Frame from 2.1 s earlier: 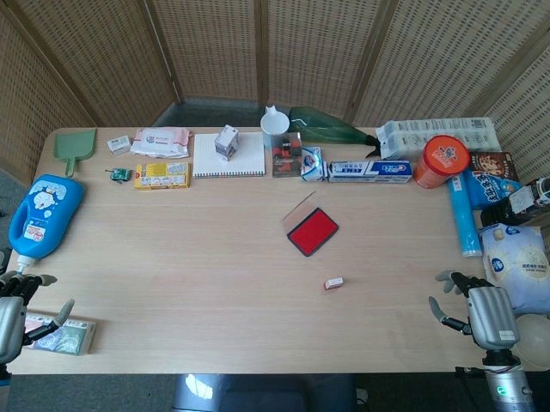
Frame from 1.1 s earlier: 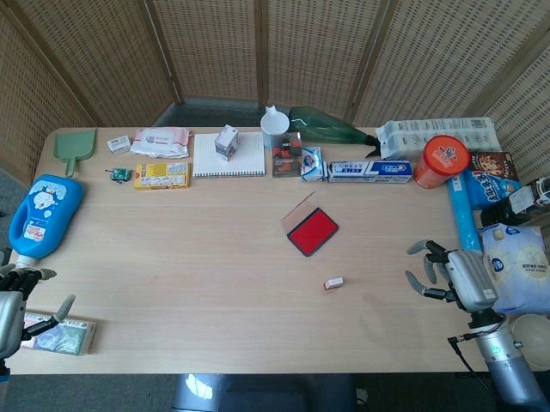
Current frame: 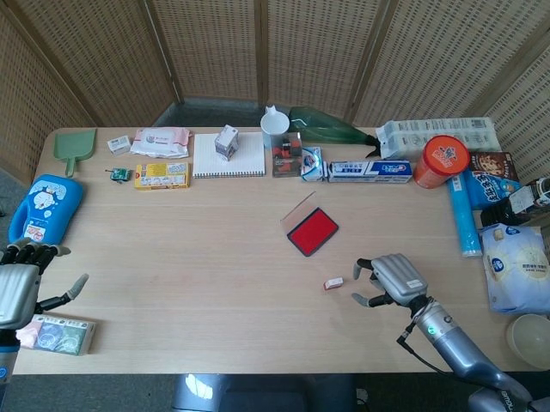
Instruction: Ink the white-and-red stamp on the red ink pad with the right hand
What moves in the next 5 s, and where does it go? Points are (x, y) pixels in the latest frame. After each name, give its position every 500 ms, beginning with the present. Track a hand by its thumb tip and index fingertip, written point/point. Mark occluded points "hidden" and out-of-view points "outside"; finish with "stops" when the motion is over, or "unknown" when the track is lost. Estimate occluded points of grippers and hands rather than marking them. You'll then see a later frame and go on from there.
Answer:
white-and-red stamp: (333, 283) (333, 283) (333, 283) (333, 283) (333, 283) (333, 283) (333, 284) (330, 279) (323, 268) (313, 246) (308, 239)
left robot hand: (87, 276)/(70, 251) (89, 275)/(73, 251) (86, 276)/(70, 252) (82, 276)/(67, 254) (82, 276)/(67, 254) (82, 277)/(66, 255) (82, 277)/(66, 255) (81, 276)/(65, 255) (81, 276)/(64, 254) (79, 277)/(62, 256) (74, 278)/(56, 260)
right robot hand: (353, 295)/(355, 278) (340, 293)/(343, 279) (331, 288)/(333, 275) (327, 290)/(331, 277) (327, 289)/(331, 278) (332, 287)/(333, 278) (337, 287)/(335, 279) (334, 282)/(331, 274) (328, 272)/(325, 263) (317, 250)/(315, 241) (311, 243)/(307, 233)

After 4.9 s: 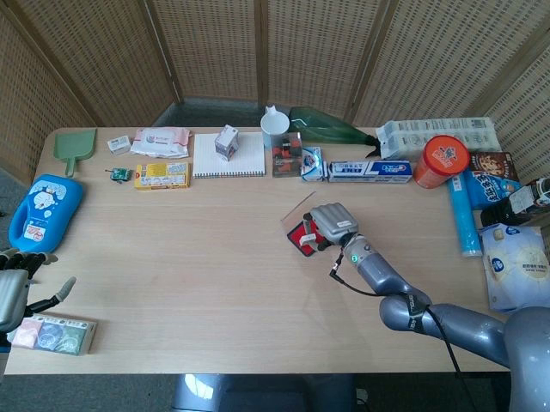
white-and-red stamp: (308, 239) (307, 238) (308, 237) (308, 238) (320, 236) (340, 260) (351, 272) (355, 276) stops
right robot hand: (311, 243)/(308, 233) (311, 242)/(307, 233) (311, 241)/(308, 232) (311, 242)/(308, 233) (324, 241)/(321, 231) (345, 264)/(341, 255) (355, 276)/(352, 266) (359, 279)/(355, 270) (359, 279)/(356, 270) (360, 280)/(357, 271) (361, 279)/(354, 266)

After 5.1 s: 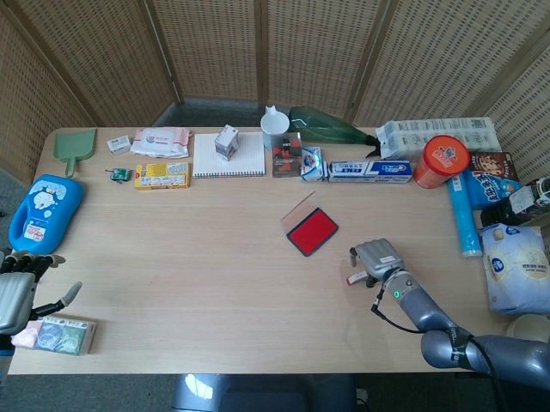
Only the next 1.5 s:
left robot hand: (80, 283)/(64, 260) (79, 283)/(63, 259) (70, 285)/(55, 262) (56, 295)/(40, 273)
right robot hand: (361, 279)/(354, 265) (363, 278)/(352, 261) (359, 271)/(352, 247) (392, 250)/(400, 242)

